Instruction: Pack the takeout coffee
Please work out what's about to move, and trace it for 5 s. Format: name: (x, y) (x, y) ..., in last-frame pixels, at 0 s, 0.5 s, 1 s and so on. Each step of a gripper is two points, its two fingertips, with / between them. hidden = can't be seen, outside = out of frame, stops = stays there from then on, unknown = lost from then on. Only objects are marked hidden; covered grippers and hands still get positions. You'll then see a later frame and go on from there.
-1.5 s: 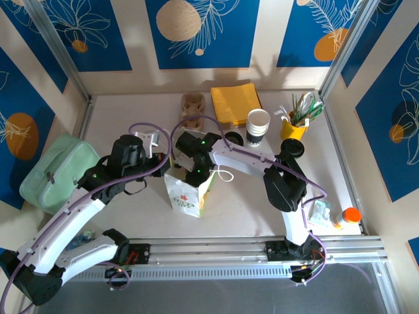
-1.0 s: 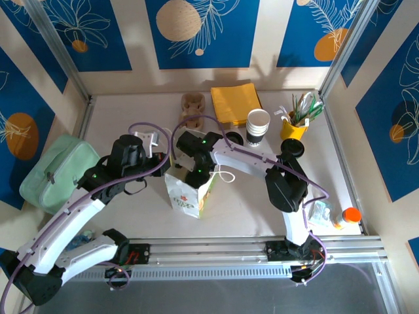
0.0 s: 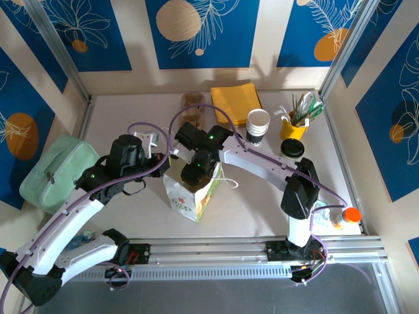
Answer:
white paper bag: (192, 176) (190, 174) (189, 173) (187, 171) (187, 171) (184, 171) (181, 179) (182, 183) (187, 179) (192, 170) (198, 161)
brown pulp cup carrier: (195, 181) (193, 180) (192, 179) (190, 179) (189, 179) (188, 179) (185, 179) (183, 177) (187, 174) (195, 170) (202, 167)
robot's left gripper: (169, 160)/(169, 160) (169, 160)/(170, 160) (169, 160)/(170, 159) (163, 158)/(172, 157) (147, 156)/(160, 156) (136, 156)/(151, 156) (117, 156)/(133, 153) (114, 156)/(130, 153) (116, 155)/(133, 153) (119, 155)/(135, 153) (121, 156)/(137, 153)
robot's right gripper: (190, 179)/(198, 167) (189, 166)/(199, 153) (188, 153)/(202, 142) (208, 144)/(226, 141) (203, 149)/(216, 149) (203, 151)/(205, 151) (198, 154)/(198, 154) (196, 158)/(196, 157) (203, 148)/(203, 148) (210, 142)/(210, 142) (211, 132)/(211, 132)

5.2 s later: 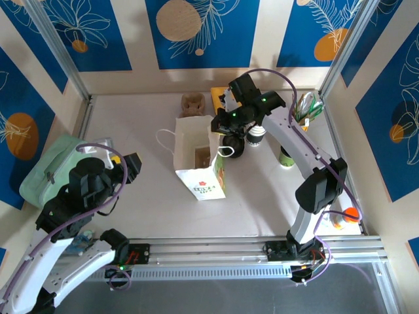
white paper bag: (200, 158) (204, 157) (207, 156) stops
robot's left gripper: (121, 156)/(137, 154) (121, 157)/(137, 154) (123, 156)/(138, 153) (127, 154)/(145, 152) (135, 150)/(158, 149) (143, 151)/(165, 152) (143, 153)/(165, 153) stops
robot's right gripper: (213, 131)/(213, 131) (217, 130)/(221, 131) (226, 127)/(234, 129) (253, 121)/(269, 123) (273, 134)/(295, 141) (283, 141)/(308, 150) (286, 144)/(308, 152) (286, 143)/(307, 149) stops

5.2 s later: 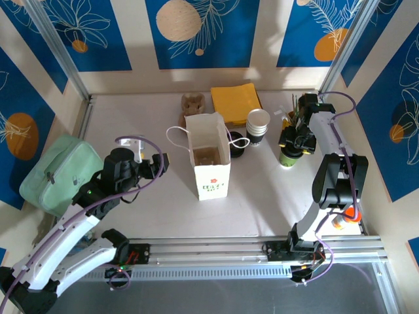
green coffee cup with black lid: (291, 153) (291, 153) (288, 155) (278, 148) (268, 141) (255, 130) (240, 118) (224, 117) (212, 136) (210, 143) (209, 146)
robot's left gripper: (144, 155)/(165, 155) (144, 155)/(165, 155) (143, 156)/(164, 156) (143, 157)/(164, 157) (142, 158)/(163, 158) (142, 158)/(163, 158) (142, 158)/(163, 158) (142, 158)/(163, 158) (158, 161)/(177, 165) (177, 168)/(193, 175) (189, 172)/(204, 183)
robot's right gripper: (285, 147)/(304, 152) (286, 147)/(303, 152) (283, 148)/(300, 152) (268, 147)/(286, 149) (261, 137)/(280, 137) (258, 127)/(278, 126) (242, 108)/(263, 106) (220, 116)/(241, 112) (208, 136)/(228, 131) (206, 141)/(226, 136) (204, 143)/(223, 137)

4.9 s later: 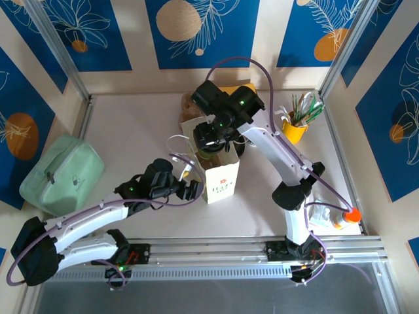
green coffee cup with black lid: (209, 145) (209, 149) (209, 154) (211, 157) (213, 162) (214, 164) hidden hidden hidden hidden hidden
robot's right gripper: (204, 143)/(223, 137) (202, 148)/(220, 141) (201, 153)/(220, 146) (204, 156)/(222, 149) (208, 164)/(225, 156) (208, 168)/(225, 160) stops

